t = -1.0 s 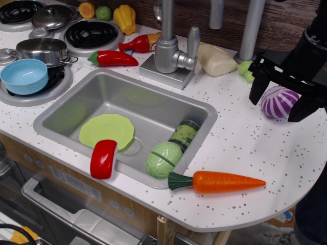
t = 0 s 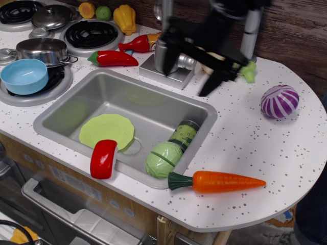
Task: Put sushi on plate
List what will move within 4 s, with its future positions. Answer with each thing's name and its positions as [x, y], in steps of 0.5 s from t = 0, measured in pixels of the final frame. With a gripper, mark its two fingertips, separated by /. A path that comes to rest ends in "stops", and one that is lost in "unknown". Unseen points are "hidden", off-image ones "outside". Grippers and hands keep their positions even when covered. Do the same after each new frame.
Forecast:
red and white sushi: [104, 159] [104, 159] [104, 159] [101, 159] [99, 158] [102, 135] [106, 122] [104, 123] [101, 121]
black gripper: [166, 75]/[202, 95] [118, 118]/[156, 133] [84, 148]/[122, 158] [81, 157]/[115, 165] [85, 162]/[112, 169] [91, 138]/[112, 146] [99, 125]/[111, 133] [96, 123]/[112, 131] [93, 121]/[112, 132]

